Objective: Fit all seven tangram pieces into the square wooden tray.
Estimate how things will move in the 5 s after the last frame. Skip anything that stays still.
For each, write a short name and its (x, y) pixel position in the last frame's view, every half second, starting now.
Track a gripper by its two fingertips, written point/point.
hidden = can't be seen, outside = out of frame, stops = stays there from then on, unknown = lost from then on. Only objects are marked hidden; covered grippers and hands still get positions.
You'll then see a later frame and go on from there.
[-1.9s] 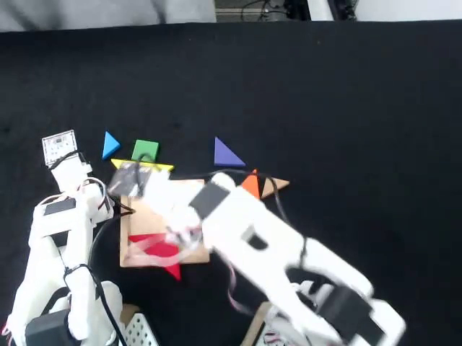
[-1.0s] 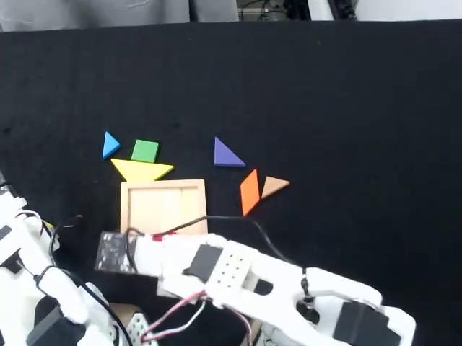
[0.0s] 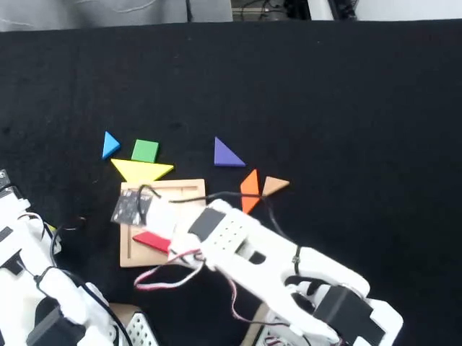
red large triangle: (169, 242) (167, 243) (164, 250) (165, 247) (165, 245) (166, 244) (166, 243) (167, 241) (196, 236) (210, 231) (212, 228)
square wooden tray: (164, 223) (164, 223) (164, 223) (164, 223) (164, 223) (164, 223) (164, 222) (164, 222) (191, 218) (207, 212) (211, 210)
orange parallelogram: (250, 192) (250, 192) (250, 192) (250, 192) (250, 192) (250, 192) (250, 192) (250, 192) (254, 192) (261, 190) (268, 189)
left gripper: (51, 236)/(56, 230) (51, 236)/(56, 230) (51, 236)/(56, 230) (50, 237)/(55, 231) (45, 241)/(50, 234) (49, 239)/(54, 233) (67, 229)/(72, 223) (84, 220)/(90, 214) stops
right gripper: (180, 249)/(184, 242) (183, 224)/(188, 219) (172, 241)/(176, 235) (178, 266)/(181, 259) (182, 253)/(186, 246) (186, 239)/(190, 233) (189, 225)/(194, 220) (193, 211)/(199, 206) (224, 200)/(231, 197) (243, 193)/(250, 191) (242, 195)/(249, 192)

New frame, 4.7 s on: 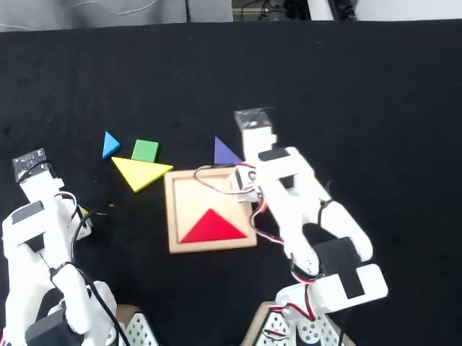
yellow large triangle: (141, 172) (141, 172) (141, 172) (141, 172) (141, 172) (141, 172) (141, 172) (141, 172) (141, 173) (143, 182) (146, 190)
orange parallelogram: (265, 190) (270, 188) (275, 187) (279, 186) hidden hidden hidden hidden hidden hidden hidden
left gripper: (84, 220)/(90, 214) (85, 220)/(90, 214) (85, 220)/(90, 214) (85, 220)/(90, 214) (84, 218)/(90, 213) (79, 196)/(85, 191) (122, 170)/(129, 167) (129, 159)/(136, 155) (121, 154)/(130, 150) (131, 175)/(146, 171) (140, 195)/(163, 192)
right gripper: (248, 192)/(255, 190) (238, 197)/(245, 194) (227, 202)/(234, 198) (221, 204)/(228, 200) (231, 195)/(238, 191) (266, 198)/(274, 196) stops

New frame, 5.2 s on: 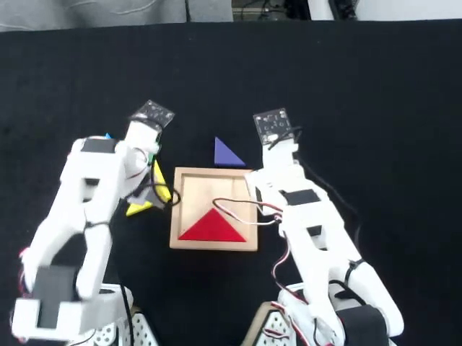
yellow large triangle: (147, 193) (149, 192) (142, 187) (130, 181) (132, 183) (133, 183) (133, 181) (135, 182) (149, 183) (184, 186) (191, 192)
green square: (145, 151) (145, 150) (141, 147) (135, 143) (135, 143) (135, 143) (135, 143) (135, 143) hidden (135, 143) (135, 143)
left gripper: (144, 203)/(170, 200) (148, 194)/(172, 196) (139, 186)/(164, 191) (124, 181)/(150, 190) (127, 180)/(153, 194) (129, 180)/(155, 194) (131, 178)/(155, 192) (133, 179)/(157, 192) (149, 180)/(175, 189) (185, 181)/(212, 181) (192, 187)/(218, 185)
right gripper: (266, 201)/(274, 199) (265, 201)/(273, 199) (265, 201)/(273, 199) (265, 201)/(273, 199) (265, 201)/(273, 199) (265, 201)/(273, 199) (265, 201)/(273, 199) (265, 201)/(273, 199) (271, 200)/(279, 198) (286, 196)/(294, 195) (289, 195)/(297, 195)

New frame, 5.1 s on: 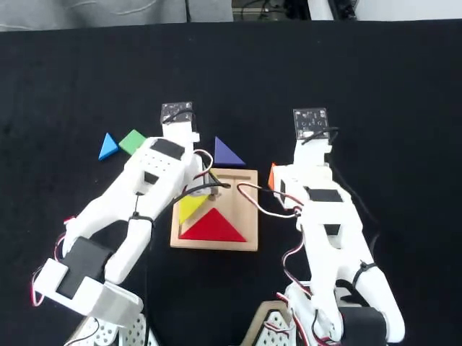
yellow large triangle: (191, 193) (192, 201) (193, 202) (192, 206) stops
left gripper: (192, 188)/(218, 186) (193, 194)/(219, 190) (197, 189)/(226, 183) (206, 181)/(236, 176) (204, 178)/(235, 172) (143, 170)/(174, 159) (97, 161)/(127, 148) (94, 154)/(124, 144) (92, 146)/(121, 141) (123, 173)/(153, 159) (154, 200)/(186, 177)
right gripper: (289, 195)/(297, 195) (289, 195)/(297, 195) (289, 195)/(297, 195) (298, 194)/(306, 194) (300, 193)/(308, 193) (299, 192)/(307, 192) stops

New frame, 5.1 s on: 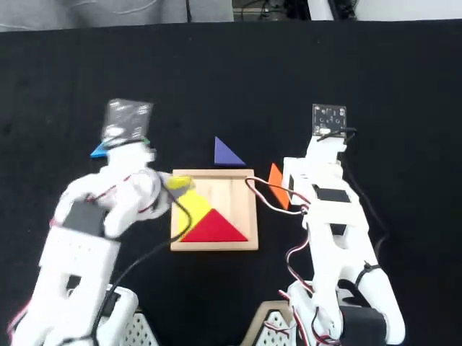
left gripper: (160, 205)/(192, 181) (154, 214)/(186, 182) (154, 214)/(186, 182) (154, 214)/(186, 182) (154, 214)/(186, 182) (154, 214)/(185, 182) (154, 214)/(184, 180) (154, 214)/(180, 177) (154, 214)/(178, 176) (147, 211)/(170, 173) (136, 207)/(158, 168)
right gripper: (297, 190)/(305, 190) (297, 190)/(305, 190) (297, 190)/(305, 190) (297, 190)/(305, 190) (297, 190)/(305, 190) (297, 190)/(305, 190) (297, 190)/(305, 190) (297, 190)/(305, 190) (297, 190)/(305, 190) (291, 192)/(300, 190) (280, 196)/(292, 192)

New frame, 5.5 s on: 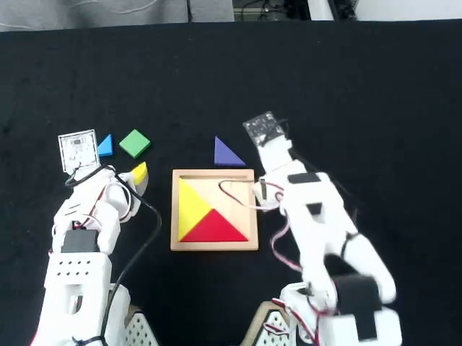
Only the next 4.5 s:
right gripper: (269, 200)/(284, 193) (269, 197)/(287, 187) (264, 202)/(287, 186) (269, 200)/(291, 185) (269, 199)/(291, 184) (267, 199)/(288, 183) (267, 197)/(287, 182) (269, 194)/(284, 181) (270, 193)/(284, 182) (273, 200)/(287, 190)

